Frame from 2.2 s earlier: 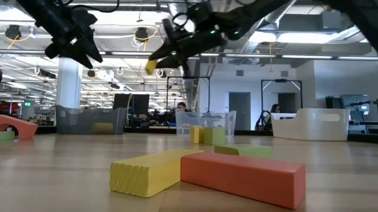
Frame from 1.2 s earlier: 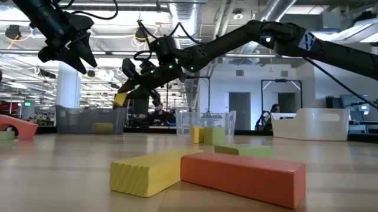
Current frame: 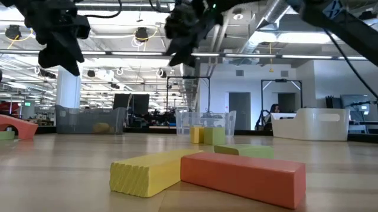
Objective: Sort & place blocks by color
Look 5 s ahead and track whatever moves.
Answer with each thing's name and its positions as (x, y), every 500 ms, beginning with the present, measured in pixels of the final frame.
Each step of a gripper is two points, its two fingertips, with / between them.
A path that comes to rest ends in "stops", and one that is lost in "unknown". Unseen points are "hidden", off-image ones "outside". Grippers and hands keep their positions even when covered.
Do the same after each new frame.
red arch block: (15, 127) (15, 127) (15, 127) (14, 127) (27, 122) (88, 96) (174, 53) (230, 57) (277, 73) (290, 97) (293, 106)
robot's left gripper: (78, 75)/(82, 64) (57, 99)/(55, 92) (31, 119)/(25, 116) (17, 134)/(5, 135) (18, 134)/(12, 135) (105, 104)/(103, 101) (198, 49)/(200, 43) (232, 57)/(235, 52) (284, 74)/(288, 69) (293, 89)/(298, 86) (295, 100)/(301, 96)
robot's right gripper: (168, 54)/(171, 65) (215, 9)/(212, 23) outside outside (307, 21)/(305, 28) (329, 38)/(327, 46) (331, 26)/(329, 34) (325, 15)/(324, 24) (319, 9)/(319, 19) outside/(314, 8) outside/(302, 5)

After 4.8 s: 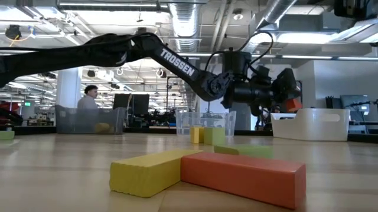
green cube block: (214, 136) (214, 136) (214, 136) (214, 136) (214, 136) (214, 136) (212, 136) (208, 136) (204, 136) stops
robot's left gripper: (295, 96)/(300, 93) (296, 101)/(303, 96) (295, 103)/(307, 96) (269, 101)/(279, 95) (199, 87)/(203, 84) (162, 43)/(165, 35) (137, 54)/(140, 41) (132, 54)/(134, 41) stops
robot's right gripper: outside/(309, 3) outside/(300, 1) outside/(299, 0) outside/(289, 4) (262, 5)/(265, 13) (227, 36)/(229, 43) (212, 94)/(222, 103) (209, 125)/(225, 130) (205, 111)/(221, 117) (190, 94)/(197, 103) (196, 103)/(199, 108)

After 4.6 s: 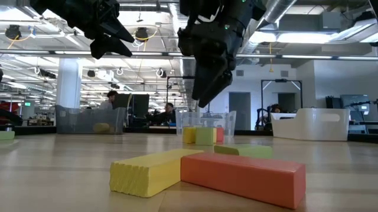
green cube block: (204, 136) (204, 136) (204, 136) (202, 116) (202, 88) (207, 97) hidden hidden hidden hidden hidden
robot's left gripper: (131, 54)/(133, 43) (131, 55)/(133, 42) (131, 55)/(133, 43) (131, 55)/(133, 44) (130, 57)/(132, 45) (129, 58)/(132, 46) (127, 59)/(131, 48) (83, 90)/(89, 82) (26, 116)/(23, 114) (40, 122)/(29, 119) (111, 104)/(105, 99)
robot's right gripper: (195, 98)/(201, 106) (197, 112)/(200, 115) (201, 142)/(205, 137) (207, 131)/(208, 131) (199, 72)/(201, 74) (202, 99)/(209, 100) (205, 96)/(216, 99) (208, 87)/(216, 94) (203, 79)/(209, 88) (202, 80)/(210, 89) (208, 105)/(219, 110)

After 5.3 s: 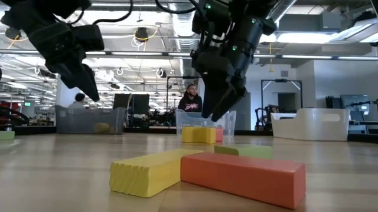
yellow arch block: (199, 135) (199, 135) (200, 134) (197, 118) (169, 54) (158, 34) (158, 33) (158, 33) (152, 42) (146, 50) (116, 77)
robot's left gripper: (98, 100)/(93, 93) (106, 85)/(107, 76) (118, 71)/(120, 60) (118, 71)/(119, 59) (131, 66)/(134, 47) (148, 45)/(147, 25) (154, 36)/(151, 16) (156, 37)/(155, 27) (157, 39)/(157, 32) (144, 51)/(145, 45) (100, 87)/(105, 85)
robot's right gripper: (203, 116)/(213, 120) (200, 125)/(211, 127) (199, 145)/(209, 145) (201, 127)/(206, 129) (163, 48)/(168, 56) (156, 31)/(160, 41) (156, 32)/(160, 41) (156, 33)/(160, 42) (156, 32)/(162, 46) (174, 23)/(181, 41) (176, 29)/(184, 46)

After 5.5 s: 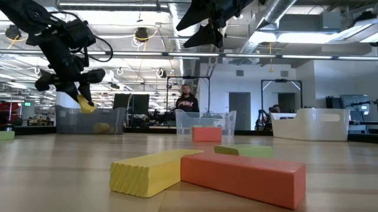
yellow arch block: (86, 104) (81, 112) (74, 122) stops
short red rectangular block: (207, 134) (207, 134) (207, 134) (206, 134) (203, 134) (201, 134) (201, 134) (211, 124) (248, 94) (291, 95) hidden
robot's left gripper: (82, 101)/(88, 101) (77, 108)/(90, 107) (107, 93)/(118, 86) (115, 84)/(118, 73) (110, 87)/(113, 76) (109, 86)/(113, 75) (109, 86)/(113, 74) (108, 85)/(112, 74) (108, 86)/(111, 76) (109, 85)/(113, 75) (87, 95)/(90, 81)
robot's right gripper: (177, 29)/(185, 46) (178, 30)/(185, 47) (203, 73)/(211, 83) (213, 119)/(211, 120) (203, 121)/(202, 120) (196, 116)/(192, 116) (199, 142)/(197, 139) (206, 134)/(207, 135) (248, 97)/(249, 98) (284, 99)/(292, 98) (284, 104)/(296, 104)

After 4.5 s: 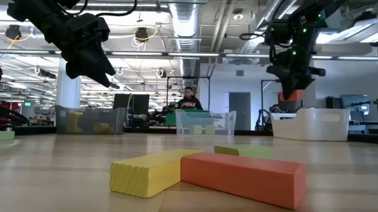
robot's left gripper: (109, 85)/(113, 75) (87, 95)/(90, 81) outside/(10, 65) outside outside outside outside outside outside outside outside
robot's right gripper: (284, 99)/(292, 98) (284, 104)/(296, 104) (232, 62)/(238, 71) (204, 44)/(212, 66) (182, 17)/(193, 51) (162, 13)/(175, 47) (165, 18)/(177, 51) (169, 24)/(181, 56) (169, 23)/(182, 56) (162, 11)/(175, 46) (163, 10)/(176, 46)

